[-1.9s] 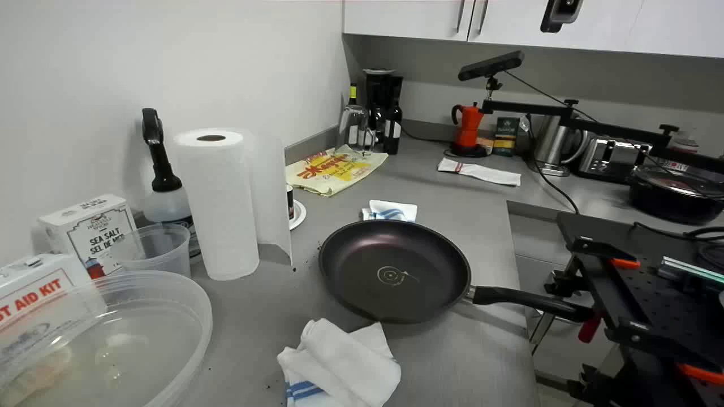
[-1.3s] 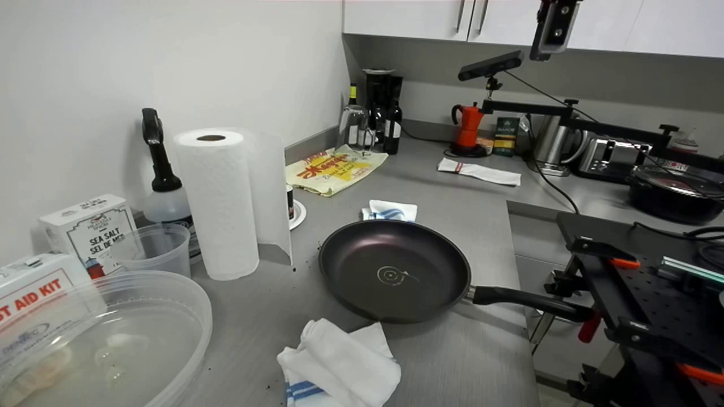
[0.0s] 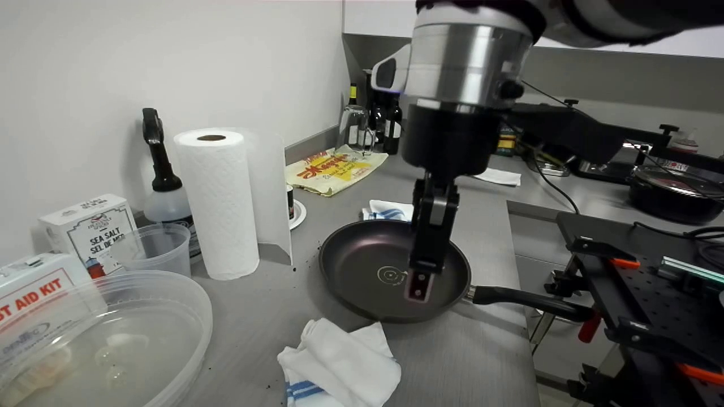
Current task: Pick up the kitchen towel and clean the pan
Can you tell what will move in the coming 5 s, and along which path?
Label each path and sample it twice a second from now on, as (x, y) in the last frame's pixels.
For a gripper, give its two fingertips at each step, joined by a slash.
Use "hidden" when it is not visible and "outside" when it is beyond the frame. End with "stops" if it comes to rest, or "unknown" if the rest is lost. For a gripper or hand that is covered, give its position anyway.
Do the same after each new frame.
white towel with blue stripes: (339, 366) (339, 366) (339, 366) (339, 366) (339, 366) (339, 367) (337, 369) (326, 377) (316, 383) (308, 363) (297, 288)
gripper: (417, 251)/(413, 297) (359, 285)/(341, 333) (344, 293)/(323, 336) (352, 308)/(332, 352) (352, 326)/(327, 376) (362, 343)/(338, 395) (357, 363)/outside (346, 386)/outside (329, 398)/outside (324, 387)/(319, 398) (307, 300)/(301, 308)

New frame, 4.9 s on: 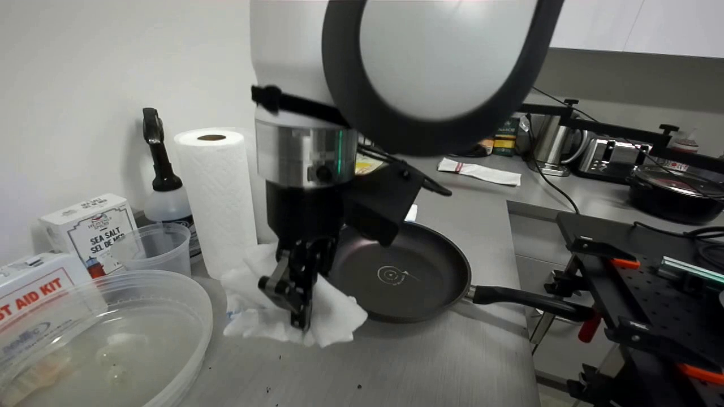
white towel with blue stripes: (292, 298) (328, 218) (357, 172) (374, 183) (376, 214) (381, 237) (380, 250) (381, 260) (381, 270) (381, 279) (382, 283)
gripper: (308, 316)/(301, 325) (336, 216)/(330, 221) (370, 184)/(365, 187) (384, 197)/(379, 199) (384, 227)/(379, 230) (391, 249)/(386, 252) (389, 262)/(384, 265) (387, 274)/(382, 278) (390, 286)/(385, 289) (390, 290)/(384, 294) (390, 294)/(385, 298)

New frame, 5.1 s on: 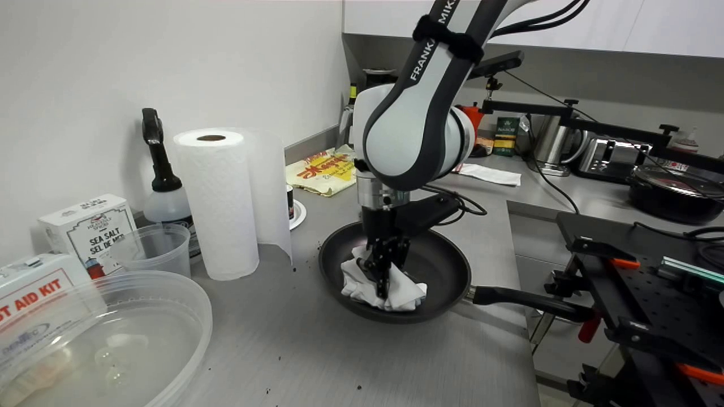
white towel with blue stripes: (382, 284) (386, 285) (388, 278) (384, 262) (382, 243) (376, 231) (362, 205) (355, 171) (362, 219) (376, 350) (348, 384)
gripper: (390, 294)/(385, 298) (393, 296)/(388, 300) (395, 289)/(391, 293) (391, 271)/(387, 275) (389, 251)/(386, 256) (384, 235)/(381, 239) (369, 219)/(365, 223) (363, 179)/(359, 183) (374, 224)/(369, 230) (389, 354)/(383, 368) (370, 402)/outside

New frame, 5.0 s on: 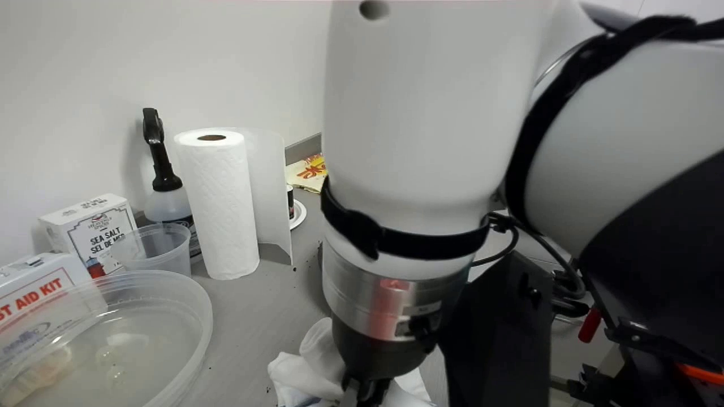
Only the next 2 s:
white towel with blue stripes: (348, 384) (333, 372) (332, 353) (337, 354) (341, 357)
gripper: (370, 402)/outside (348, 378)/(341, 390) (345, 354)/(339, 364) (359, 340)/(335, 372) (365, 321)/(324, 368)

